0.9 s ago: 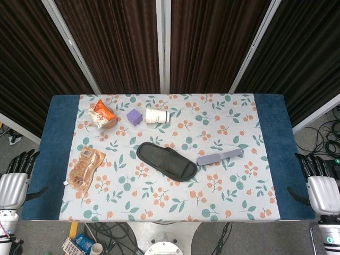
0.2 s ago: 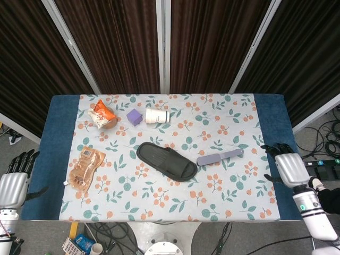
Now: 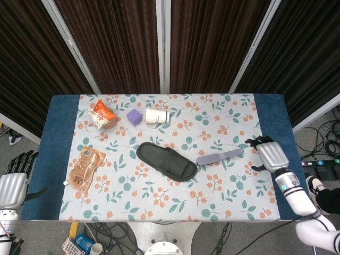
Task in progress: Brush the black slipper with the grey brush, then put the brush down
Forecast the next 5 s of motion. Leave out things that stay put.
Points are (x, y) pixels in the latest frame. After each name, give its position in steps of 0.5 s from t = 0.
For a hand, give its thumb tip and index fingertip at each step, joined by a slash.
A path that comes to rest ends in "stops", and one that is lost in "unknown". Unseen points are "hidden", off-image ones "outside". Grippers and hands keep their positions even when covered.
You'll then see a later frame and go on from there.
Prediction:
grey brush: (219, 157) (219, 157) (219, 157) (219, 157) (219, 155) (216, 152) (219, 148) (214, 150) (212, 150) (206, 156) (192, 157)
left robot hand: (47, 188)/(38, 152) (47, 187)/(38, 151) (46, 187)/(36, 151) (45, 187)/(34, 151) (44, 186)/(33, 151) (45, 185)/(35, 150) (84, 171)/(88, 135) (127, 166)/(144, 138) (142, 165)/(161, 140) (144, 163)/(159, 143) (144, 163)/(160, 144)
right robot hand: (252, 167)/(245, 142) (233, 165)/(228, 149) (229, 167)/(225, 152) (227, 166)/(225, 152) (225, 165)/(224, 151) (225, 160)/(224, 150) (231, 155)/(227, 146) (225, 156)/(222, 147) (223, 157)/(220, 148) (217, 162)/(213, 153) (203, 161)/(198, 152)

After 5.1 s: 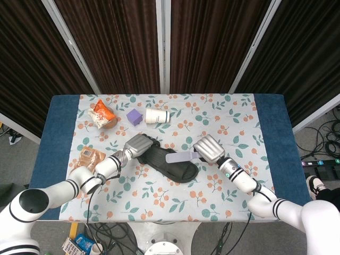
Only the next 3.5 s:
grey brush: (189, 156) (193, 166) (191, 161) (191, 166) (186, 161) (197, 166) (213, 153) (214, 154)
left robot hand: (144, 163)/(160, 144) (144, 163)/(159, 144) (143, 163)/(158, 144) (142, 163)/(158, 144) (143, 163)/(158, 144) (141, 162)/(156, 141) (136, 155)/(148, 128) (108, 154)/(115, 123)
right robot hand: (200, 160)/(194, 151) (204, 169)/(198, 161) (203, 165)/(196, 156) (202, 168)/(195, 160) (197, 163)/(191, 155) (208, 168)/(202, 161) (223, 158)/(218, 149) (229, 163)/(220, 138)

